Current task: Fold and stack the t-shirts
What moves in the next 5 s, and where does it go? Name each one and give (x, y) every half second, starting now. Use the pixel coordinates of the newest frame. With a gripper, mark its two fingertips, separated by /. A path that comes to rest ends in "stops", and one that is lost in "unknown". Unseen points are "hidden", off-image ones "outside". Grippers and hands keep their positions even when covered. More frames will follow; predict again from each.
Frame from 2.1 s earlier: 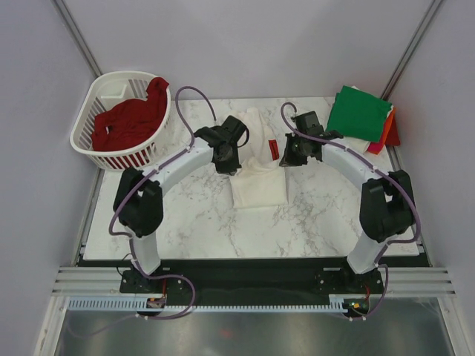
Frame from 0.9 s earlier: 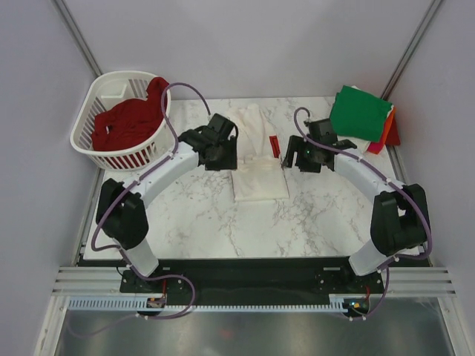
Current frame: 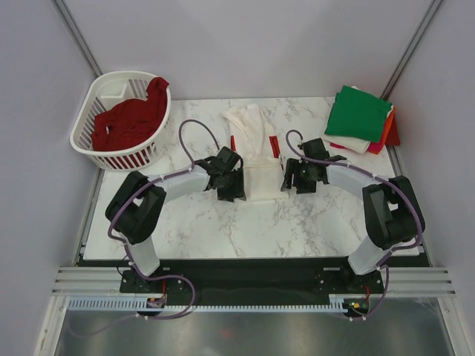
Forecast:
white t-shirt with red Coca-Cola print: (255, 156) (255, 156) (255, 156) (255, 156) (255, 156) (249, 148) (246, 145) (246, 145) (247, 147) (248, 149) (248, 150)
robot's left gripper: (234, 200)/(245, 199) (231, 198)/(242, 197) (224, 192)/(236, 190) (221, 193)/(232, 192) (244, 168)/(250, 167) (233, 156)/(238, 156) (232, 141)/(244, 139) (218, 176)/(228, 174) (213, 185)/(225, 184) (215, 189)/(225, 187) (222, 189)/(223, 189)
robot's right gripper: (281, 189)/(296, 192) (268, 171)/(268, 171) (257, 159)/(257, 159) (264, 120)/(264, 120) (273, 170)/(273, 170) (279, 165)/(279, 165) (265, 186)/(280, 189) (257, 188)/(267, 192) (261, 191)/(261, 191) (263, 194)/(263, 194) (264, 195)/(264, 195)

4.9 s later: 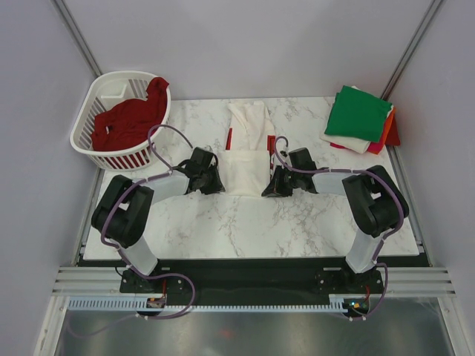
white t-shirt with red Coca-Cola print: (248, 150) (252, 154) (257, 166) (261, 176) (263, 175) (251, 166) (242, 160) stops
robot's left gripper: (221, 190)/(223, 189) (227, 189)/(227, 189) (237, 214)/(237, 214) (240, 186)/(240, 186) (234, 158)/(234, 158) (224, 151)/(224, 151) (219, 149)/(219, 149) (219, 150)/(219, 150) (201, 142)/(212, 138) (239, 121)/(247, 119) (244, 143)/(252, 141)
robot's right gripper: (264, 195)/(264, 195) (269, 195)/(269, 195) (289, 211)/(289, 211) (288, 181)/(288, 181) (280, 156)/(280, 156) (265, 134)/(281, 139) (271, 132)/(289, 135) (266, 154)/(273, 163) (265, 144)/(266, 152) (274, 141)/(274, 149) (270, 146)/(272, 156)

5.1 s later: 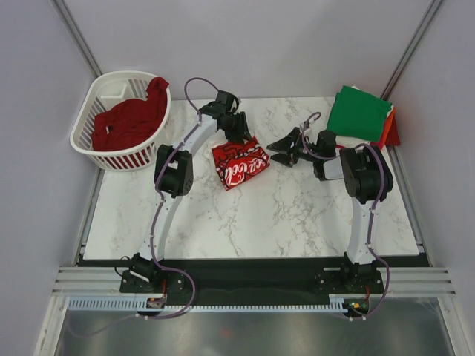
robot's left gripper: (244, 143)/(251, 141) (245, 142)/(252, 140) (246, 144)/(253, 142) (249, 148)/(255, 146) (240, 142)/(250, 140) (232, 138)/(240, 137) (235, 181)/(241, 180) (229, 174)/(237, 174) (228, 130)/(236, 128) (223, 149)/(229, 148) (220, 141)/(231, 139)
robot's right gripper: (267, 149)/(271, 158) (255, 154)/(263, 161) (251, 170)/(253, 181) (250, 182)/(266, 185) (265, 173)/(284, 173) (252, 164)/(255, 164) (264, 173)/(267, 174) (261, 166)/(275, 167) (248, 131)/(255, 132) (266, 140)/(272, 142) (261, 143)/(275, 149)

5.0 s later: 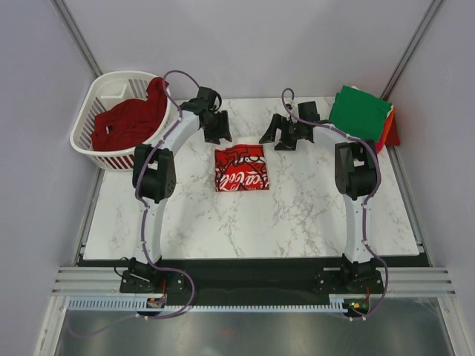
white t-shirt with red Coca-Cola print: (242, 166) (242, 166) (242, 166) (258, 152) (292, 121) (349, 102) (353, 108) stops
robot's left gripper: (220, 143)/(231, 141) (211, 161)/(223, 160) (188, 192)/(201, 192) (180, 197)/(193, 197) (180, 197)/(193, 197) (181, 199)/(194, 199) stops
robot's right gripper: (261, 143)/(275, 149) (254, 142)/(265, 145) (252, 147)/(252, 147) (271, 128)/(271, 128) (297, 98)/(297, 98) (367, 77)/(367, 77) (382, 105)/(382, 105) (382, 115)/(382, 115) (386, 116)/(401, 133) (430, 89)/(442, 105) (342, 99)/(342, 99)

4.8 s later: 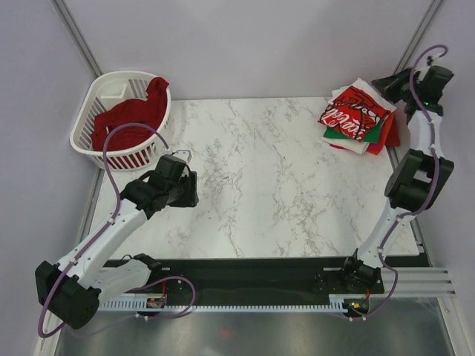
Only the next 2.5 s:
white t-shirt with red Coca-Cola print: (357, 110) (355, 112) (361, 114) (365, 115) stops
robot's left gripper: (184, 199)/(197, 199) (185, 199)/(197, 200) (185, 200)/(198, 201) (184, 199)/(197, 200) (175, 192)/(191, 192) (140, 186)/(166, 181)
robot's right gripper: (373, 82)/(373, 83) (343, 108)/(343, 108) (364, 114)/(364, 115) (380, 66)/(387, 80) (350, 100)/(373, 110) (310, 150)/(329, 158)

